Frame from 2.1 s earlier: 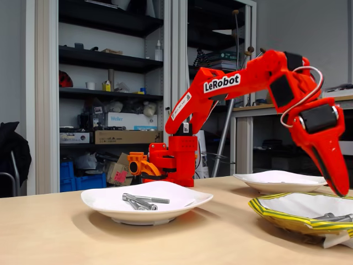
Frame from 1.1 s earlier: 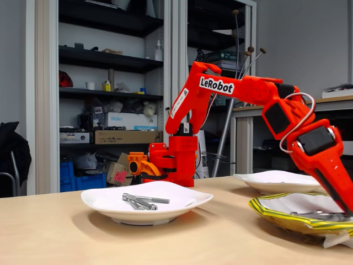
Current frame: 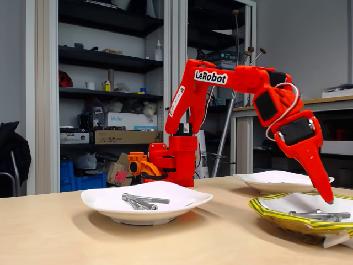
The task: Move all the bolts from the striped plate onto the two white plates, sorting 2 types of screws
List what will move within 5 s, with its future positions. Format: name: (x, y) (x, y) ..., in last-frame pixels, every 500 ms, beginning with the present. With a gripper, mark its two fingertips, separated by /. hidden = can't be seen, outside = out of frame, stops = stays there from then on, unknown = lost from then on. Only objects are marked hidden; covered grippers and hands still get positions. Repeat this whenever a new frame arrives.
long silver bolt: (320, 215) (320, 215) (320, 215) (316, 210) (293, 188) (229, 166) (161, 172) (147, 194) (147, 199) stops
short silver bolt: (333, 219) (333, 219) (333, 219) (327, 218) stops
gripper: (331, 205)/(332, 204) (337, 210)/(337, 211) (328, 219)/(325, 220) (328, 215)/(328, 215) (303, 194)/(303, 194) (251, 166)/(251, 166) (165, 174)/(165, 174) (175, 181)/(170, 183) (258, 178)/(255, 177) (311, 189)/(310, 186) (308, 217)/(310, 217)

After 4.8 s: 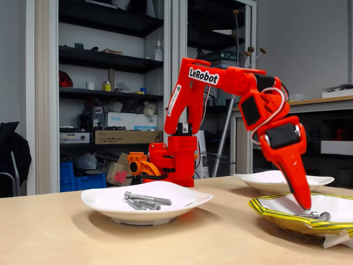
short silver bolt: (306, 216) (308, 217) (300, 189) (298, 166) (292, 172) (285, 178) (280, 183) stops
gripper: (308, 210)/(310, 209) (315, 220)/(315, 220) (313, 198)/(313, 198) (305, 167)/(305, 167) (292, 160)/(292, 160) (298, 162)/(293, 165) (330, 176)/(325, 175) (335, 195)/(318, 200) (347, 212)/(328, 217) (347, 220)/(330, 225) (341, 219)/(325, 223)

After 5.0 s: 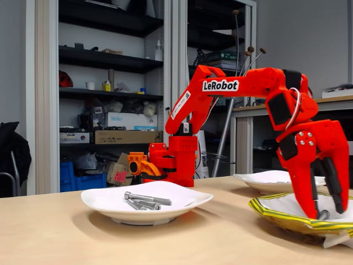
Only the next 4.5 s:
short silver bolt: (323, 216) (313, 214) (323, 213) (310, 179) (295, 158) (276, 181) stops
gripper: (341, 219)/(325, 223) (330, 217)/(317, 220) (327, 213)/(327, 213) (317, 169)/(317, 169) (293, 155)/(293, 155) (285, 155)/(279, 158) (298, 144)/(298, 144) (256, 152)/(256, 152) (224, 191)/(224, 191) (212, 196)/(212, 196)

